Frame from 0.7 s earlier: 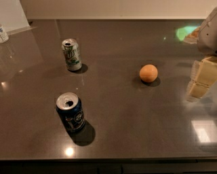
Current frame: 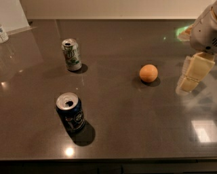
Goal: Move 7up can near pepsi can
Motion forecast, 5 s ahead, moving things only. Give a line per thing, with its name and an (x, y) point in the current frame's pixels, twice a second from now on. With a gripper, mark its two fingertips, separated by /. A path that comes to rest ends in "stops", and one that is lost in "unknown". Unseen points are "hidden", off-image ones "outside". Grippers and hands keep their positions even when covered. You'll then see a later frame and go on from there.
green and silver 7up can: (72, 55) (72, 55) (72, 55) (72, 55) (72, 55) (72, 55) (72, 55) (74, 54) (75, 54) (79, 55) (86, 63)
robot gripper with beige fingers: (181, 93)/(179, 37) (160, 82)/(162, 33) (138, 74)/(142, 31) (115, 69)/(121, 32) (95, 68)/(103, 33) (79, 66)/(90, 33) (67, 64)/(81, 35) (68, 60)/(78, 37) (68, 56)/(76, 39) (71, 56)/(77, 42) (79, 64)/(84, 47)

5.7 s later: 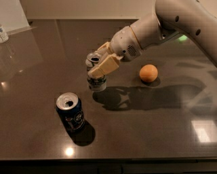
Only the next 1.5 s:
green and silver 7up can: (96, 72) (95, 82) (93, 89) (94, 94)
robot gripper with beige fingers: (90, 74)/(94, 54) (89, 86)/(89, 65) (87, 94)/(85, 72) (88, 99)/(86, 77)

